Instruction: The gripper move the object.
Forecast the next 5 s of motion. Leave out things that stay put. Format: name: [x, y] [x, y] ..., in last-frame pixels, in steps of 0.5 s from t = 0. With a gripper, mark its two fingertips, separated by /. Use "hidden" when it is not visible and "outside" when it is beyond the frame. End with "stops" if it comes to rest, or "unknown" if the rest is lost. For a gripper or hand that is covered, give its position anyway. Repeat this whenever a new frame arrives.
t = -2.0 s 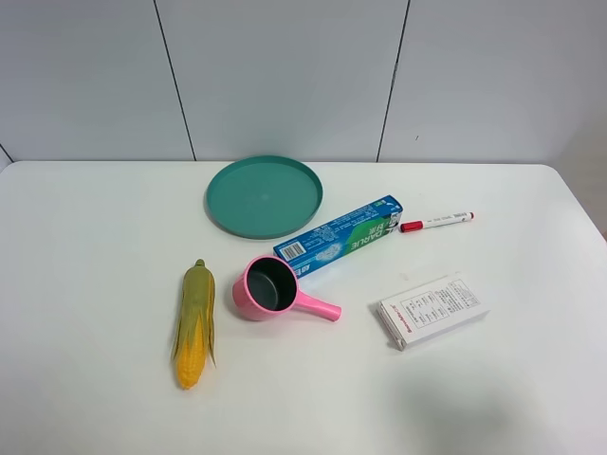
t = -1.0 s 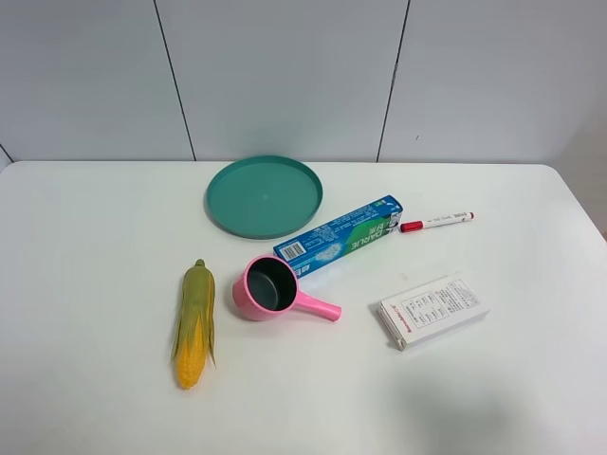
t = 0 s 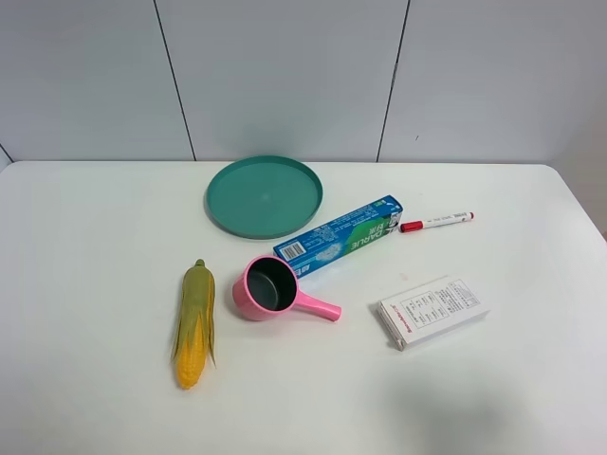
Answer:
black robot gripper: outside outside [581, 152]/[587, 154] [538, 160]/[549, 162] [465, 174]/[487, 175] [451, 171]/[522, 177] [453, 168]/[517, 202] [450, 182]/[500, 226] [444, 189]/[486, 233] [438, 197]/[473, 241] [435, 208]/[464, 252]

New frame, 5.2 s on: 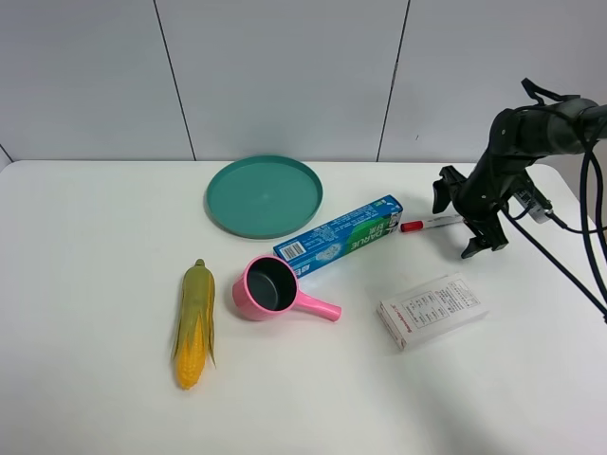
white marker with red cap: [437, 222] [437, 223] [438, 228] [442, 237] [451, 224] [466, 193] [418, 161] [331, 165] [287, 225] [276, 296] [278, 331]
black robot gripper: [433, 213]/[462, 258] [432, 218]/[449, 251] [430, 223]/[439, 246] [432, 234]/[438, 244] [440, 226]/[450, 234] [458, 201]/[472, 205] [414, 172]/[425, 175] [326, 180]/[334, 188] [284, 248]/[288, 259] [276, 325]/[275, 338] [279, 361]/[278, 374]

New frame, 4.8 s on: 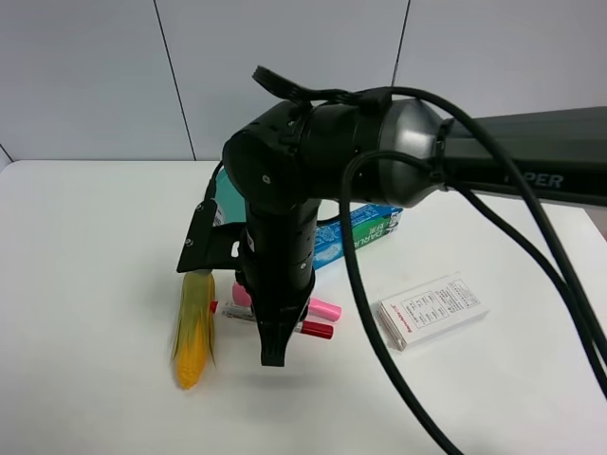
white marker with red cap: [271, 319] [285, 343] [275, 352] [257, 347] [257, 349] [266, 359] [273, 371] stops
black robot gripper: [273, 351]/[272, 364] [285, 371]/[285, 385] [276, 380]/[276, 394] [260, 376]/[260, 390] [260, 378]/[260, 392] [267, 386]/[266, 401] [273, 384]/[269, 406] [275, 385]/[267, 407] [260, 370]/[261, 388] [271, 313]/[306, 318] [383, 235]/[445, 223]

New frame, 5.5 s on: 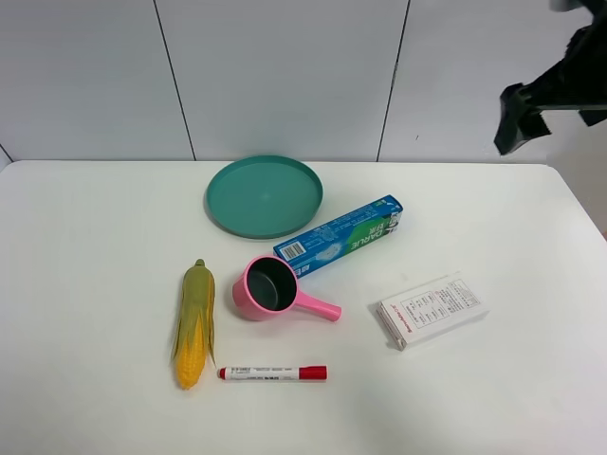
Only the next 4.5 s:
black robot gripper: [500, 155]/[589, 125] [594, 133]/[605, 107] outside outside outside outside outside outside outside outside

